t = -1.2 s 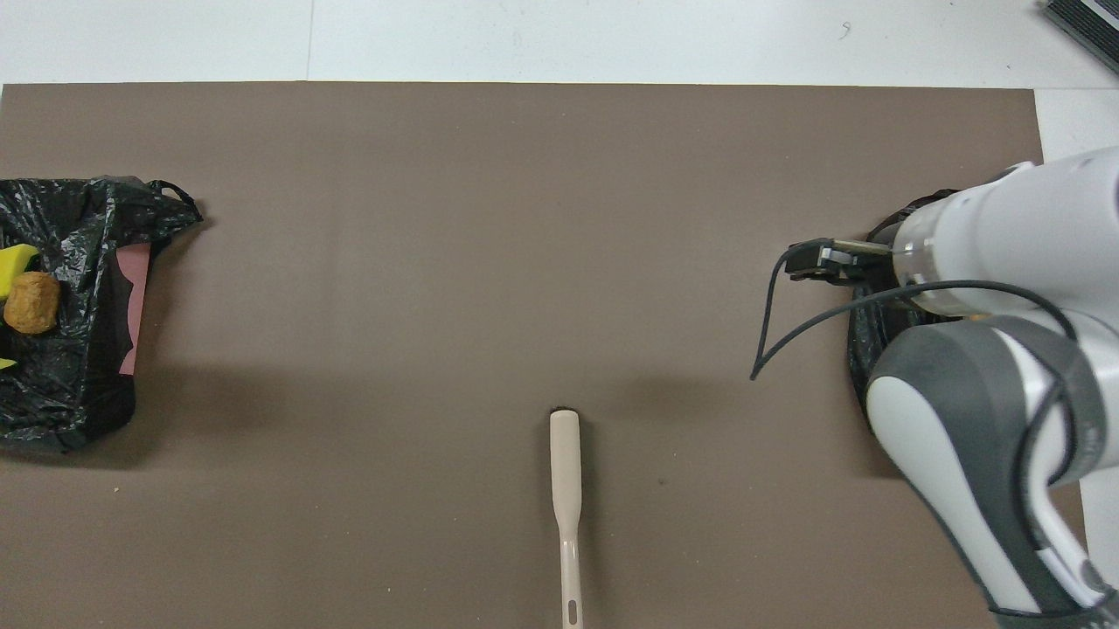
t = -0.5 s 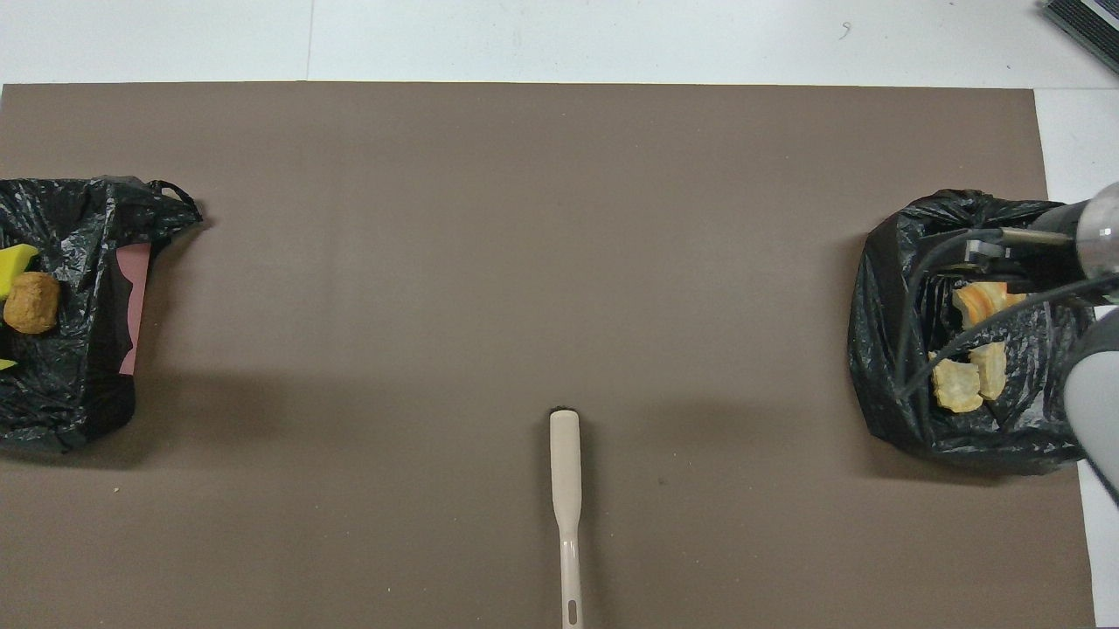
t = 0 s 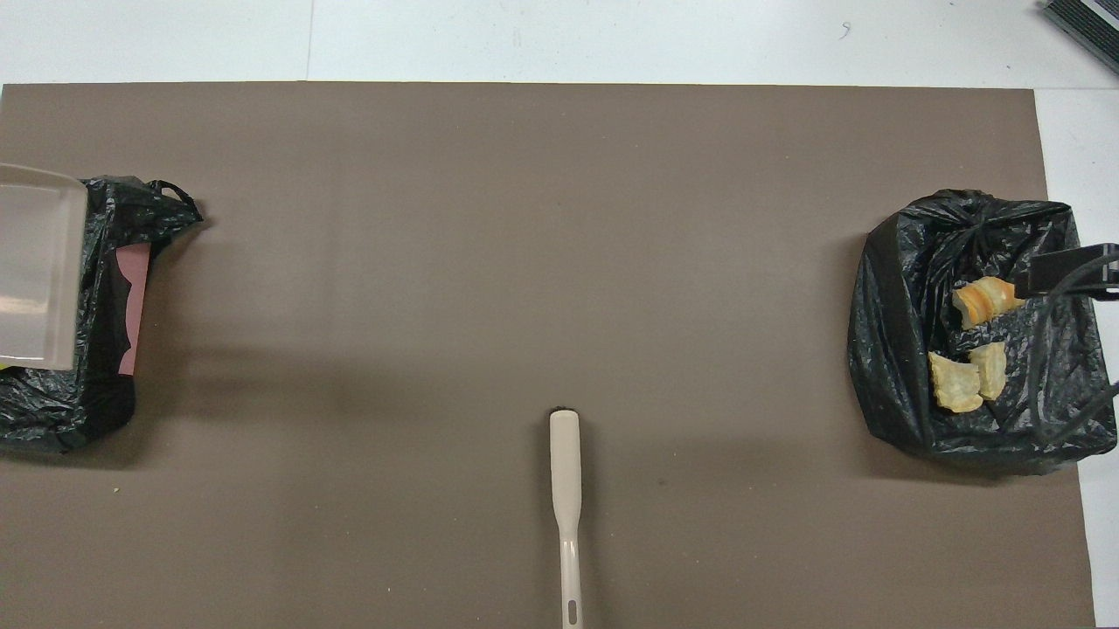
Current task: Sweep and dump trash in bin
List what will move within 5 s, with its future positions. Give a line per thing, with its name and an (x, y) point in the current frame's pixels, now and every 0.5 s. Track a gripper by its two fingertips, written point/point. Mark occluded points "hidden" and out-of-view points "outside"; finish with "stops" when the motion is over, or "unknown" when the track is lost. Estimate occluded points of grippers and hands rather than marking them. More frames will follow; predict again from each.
beige plastic dustpan: (11, 266) (117, 266) (292, 267) (363, 273) (492, 280) (562, 287) (573, 297) stops
robot's left gripper: outside (37, 276)/(34, 247) (229, 315)/(214, 289) (404, 348)/(382, 333) (527, 337)/(504, 332) (577, 357)/(555, 356) (564, 315)/(498, 319) (453, 247)/(385, 250) (300, 211)/(229, 205) (193, 221)/(116, 214) (141, 267)/(51, 269)

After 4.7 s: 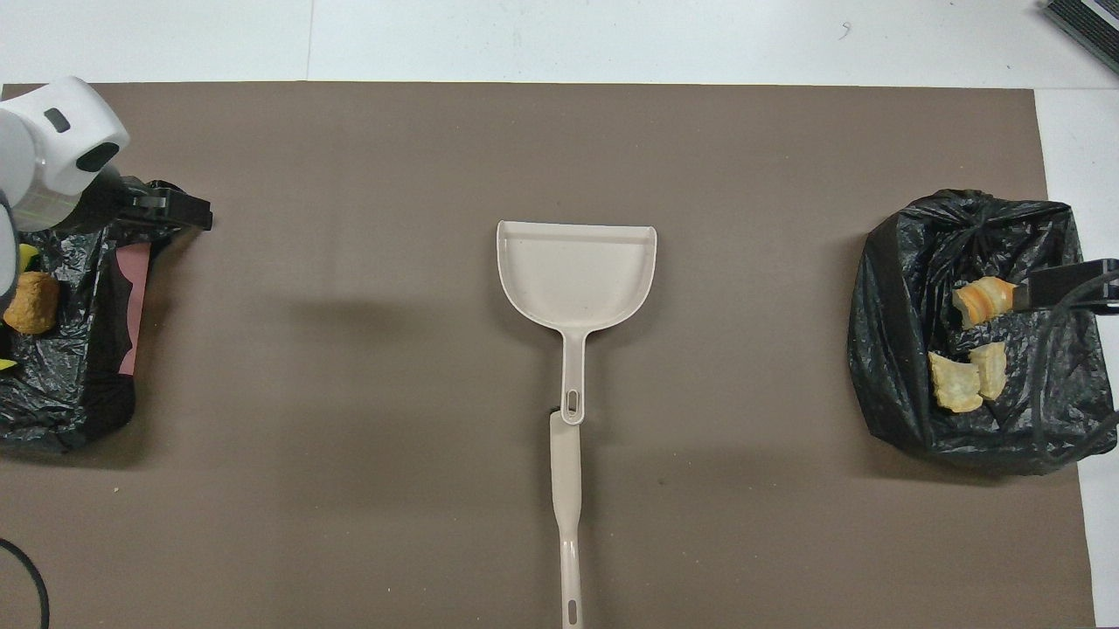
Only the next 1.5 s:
robot's left gripper: (174, 230)/(92, 227) (127, 281)/(35, 283) (108, 323)/(12, 325) (115, 328)/(18, 329)

